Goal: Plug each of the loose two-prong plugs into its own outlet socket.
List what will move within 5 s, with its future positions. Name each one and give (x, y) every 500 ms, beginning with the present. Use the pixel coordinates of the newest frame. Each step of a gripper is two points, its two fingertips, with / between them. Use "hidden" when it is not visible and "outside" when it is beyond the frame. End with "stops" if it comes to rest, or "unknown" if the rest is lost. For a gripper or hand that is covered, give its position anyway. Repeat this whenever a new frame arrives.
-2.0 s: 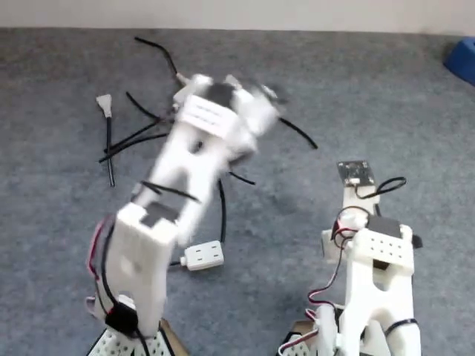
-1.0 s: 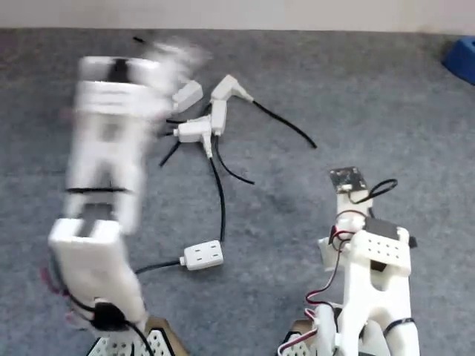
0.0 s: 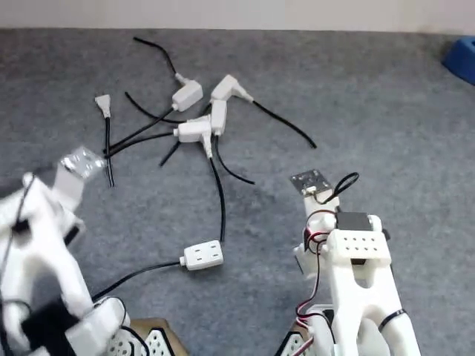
left gripper: (49, 241)/(65, 252) (83, 224)/(98, 236) (78, 185)/(94, 198) (50, 167)/(65, 177) (72, 133)/(87, 140) (81, 119)/(99, 121) (87, 113)/(108, 113) (93, 116)/(110, 115) (97, 117)/(110, 116) (98, 117)/(108, 116) (121, 119)/(131, 119)

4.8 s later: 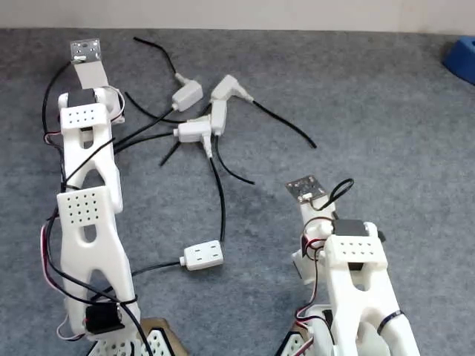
left gripper: (104, 116)/(114, 116) (147, 122)/(157, 124) (201, 134)/(211, 138) (280, 182)/(286, 190) (312, 218)/(317, 229) (295, 210)/(302, 225) (227, 170)/(240, 185) (154, 136)/(175, 148) stops
right gripper: (316, 264)/(308, 268) (330, 264)/(322, 266) (344, 264)/(335, 264) (354, 265)/(345, 264) (374, 268)/(365, 265) (384, 268)/(375, 264) (361, 259)/(351, 256) (327, 245)/(314, 242) (322, 241)/(305, 231) (316, 237)/(296, 219) (315, 237)/(295, 217)

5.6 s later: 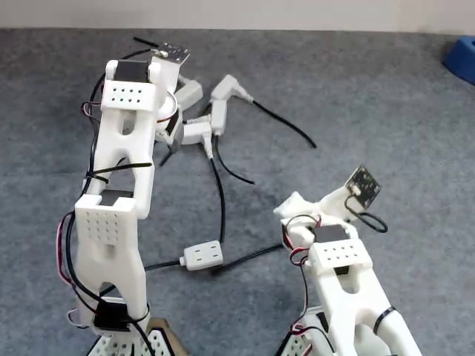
white two-prong plug with black cord: (278, 245) (278, 245) (278, 244) (278, 244) (277, 245) (275, 248) (277, 257) (287, 263) stops
left gripper: (154, 142)/(174, 154) (151, 142)/(171, 153) (148, 142)/(168, 153) (145, 142)/(165, 153) (145, 142)/(165, 153) (138, 142)/(159, 152) (134, 142)/(154, 152) (134, 142)/(154, 152) (134, 142)/(154, 152) (128, 142)/(148, 152) (121, 142)/(142, 152)
right gripper: (315, 239)/(296, 217) (314, 238)/(297, 216) (313, 237)/(297, 215) (311, 237)/(298, 218) (308, 236)/(297, 226) (306, 236)/(296, 229) (304, 237)/(295, 233) (308, 234)/(295, 238) (308, 240)/(289, 234) (307, 234)/(286, 227) (307, 232)/(289, 226)

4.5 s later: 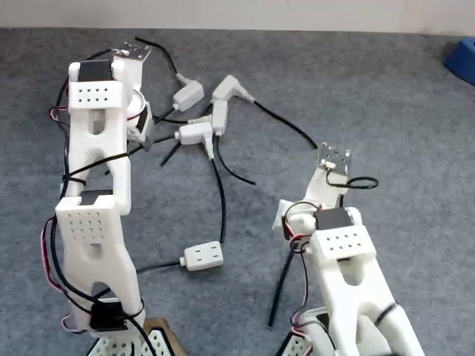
white two-prong plug with black cord: (287, 263) (287, 263) (287, 263) (287, 263) (287, 263) (291, 265) (288, 199) (245, 198) (241, 207) (240, 212) (232, 224)
left gripper: (128, 142)/(148, 152) (121, 142)/(142, 152) (117, 142)/(138, 152) (114, 142)/(134, 151) (113, 142)/(134, 151) (113, 142)/(134, 151) (111, 139)/(131, 149) (94, 116)/(112, 123) (100, 101)/(123, 102) (130, 153)/(150, 155) (155, 167)/(173, 170)
right gripper: (307, 234)/(286, 227) (307, 232)/(289, 226) (306, 230)/(290, 226) (306, 229)/(292, 225) (305, 228)/(294, 226) (300, 227)/(291, 227) (282, 162)/(273, 166) (233, 164)/(225, 169) (226, 175)/(218, 180) (223, 181)/(215, 187) (215, 189)/(207, 195)

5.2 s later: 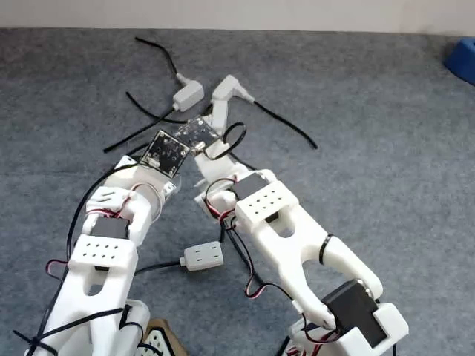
white two-prong plug with black cord: (229, 229) (222, 235) (220, 238) (216, 239) (213, 240) (216, 241) (221, 239) (228, 231) (230, 225) hidden hidden
left gripper: (163, 168)/(182, 170) (172, 162)/(194, 164) (174, 161)/(196, 162) (171, 159)/(193, 160) (173, 160)/(194, 161) (177, 162)/(197, 164) (172, 161)/(194, 163) (170, 163)/(192, 164) (173, 168)/(195, 171) (166, 168)/(190, 171) (151, 166)/(177, 167)
right gripper: (212, 193)/(204, 198) (210, 195)/(202, 199) (211, 198)/(202, 202) (209, 198)/(201, 202) (208, 198)/(199, 202) (208, 200)/(199, 204) (209, 198)/(200, 203) (208, 193)/(200, 200) (210, 193)/(201, 200) (222, 207)/(214, 213) (228, 218)/(220, 224)

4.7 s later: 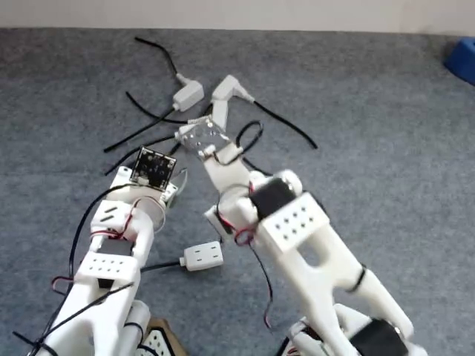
white outlet socket with black cord: (183, 263) (183, 263) (183, 263) (183, 263) (183, 263) (185, 266) (186, 268) (186, 268) (186, 270) (191, 274) (191, 274)
left gripper: (160, 167)/(186, 169) (145, 165)/(171, 166) (115, 161)/(142, 156) (102, 159)/(130, 152) (102, 159)/(130, 152) (102, 159)/(130, 152) (102, 159)/(130, 152) (103, 159)/(130, 153) (102, 159)/(128, 152) (102, 159)/(129, 152) (125, 204)/(146, 207)
right gripper: (230, 216)/(222, 222) (226, 220)/(218, 226) (218, 232)/(210, 238) (210, 241)/(202, 247) (205, 248)/(197, 253) (208, 249)/(199, 255) (209, 249)/(201, 255) (209, 251)/(201, 257) (209, 252)/(200, 258) (220, 228)/(206, 237) (271, 225)/(255, 230)

